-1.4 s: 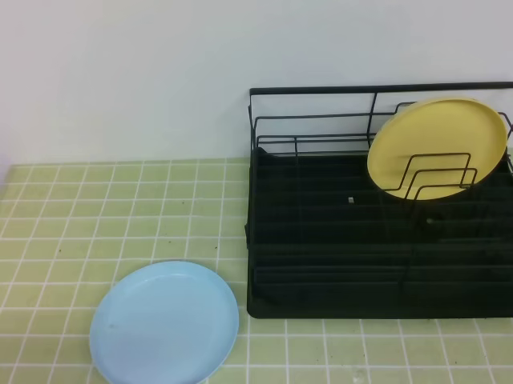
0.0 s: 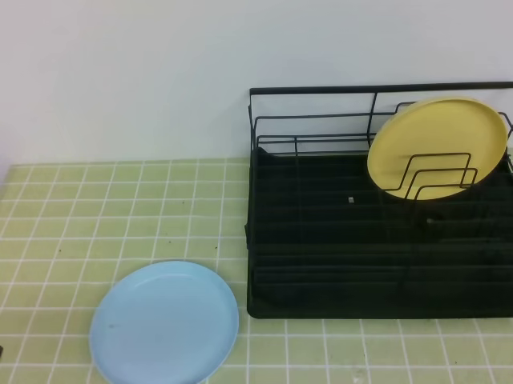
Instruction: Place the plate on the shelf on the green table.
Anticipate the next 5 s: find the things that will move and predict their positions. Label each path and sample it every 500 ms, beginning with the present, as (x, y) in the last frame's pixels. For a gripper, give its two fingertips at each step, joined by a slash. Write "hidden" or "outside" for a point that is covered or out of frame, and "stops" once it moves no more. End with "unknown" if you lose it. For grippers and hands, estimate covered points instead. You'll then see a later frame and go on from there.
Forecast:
light blue plate: (164, 323) (164, 323) (164, 323) (164, 323) (164, 323) (166, 323) (163, 305) (147, 225) (237, 230) (329, 273) (369, 290)
left gripper: outside outside outside (72, 265)/(71, 288) (95, 290)/(96, 321) (103, 296)/(103, 327) (98, 274)/(100, 301) (72, 204)/(74, 222) (149, 204)/(146, 214) (233, 232)/(227, 244) (266, 247)/(262, 261)
right gripper: outside outside outside (504, 346)/(511, 368) (502, 352)/(511, 373) (502, 353)/(511, 374) (502, 353)/(511, 374) (497, 344)/(510, 367) (487, 291)/(501, 317) (477, 290)/(488, 312) (468, 296)/(475, 313)

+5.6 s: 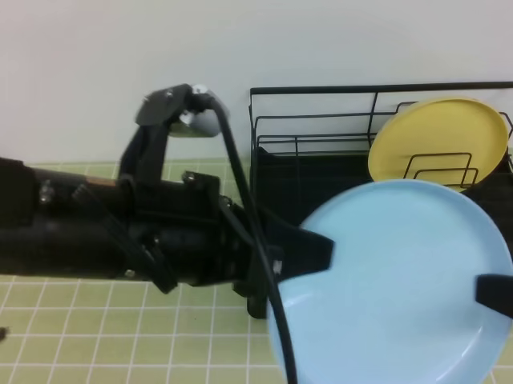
light blue plate: (390, 294) (454, 260) (497, 116) (476, 107) (469, 109) (461, 121) (451, 138) (454, 152) (451, 155) (447, 159) (445, 160)
left gripper: (332, 251)/(295, 290) (325, 224)/(337, 260) (247, 222)/(231, 260) (239, 215)/(227, 254) (236, 214)/(225, 254) (235, 210)/(225, 251) (236, 204)/(225, 244) stops
right gripper: (476, 289)/(479, 298) outside outside outside outside outside (499, 163)/(503, 157) (494, 170)/(499, 162) (484, 165)/(489, 150) (474, 159)/(470, 124) (468, 151)/(460, 114)

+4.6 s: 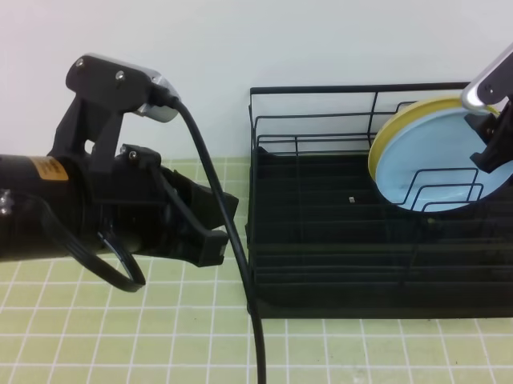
left gripper: (237, 202)/(226, 244) (237, 203)/(226, 244) (237, 203)/(226, 245) (211, 219)/(192, 284) (185, 234)/(158, 324) (152, 344)/(120, 382) (136, 336)/(104, 382) (129, 325)/(102, 382) (85, 298)/(77, 382) (22, 372)/(8, 382) outside
right gripper: (472, 158)/(467, 118) (466, 149)/(459, 112) (461, 139)/(451, 106) outside outside outside outside outside outside outside outside

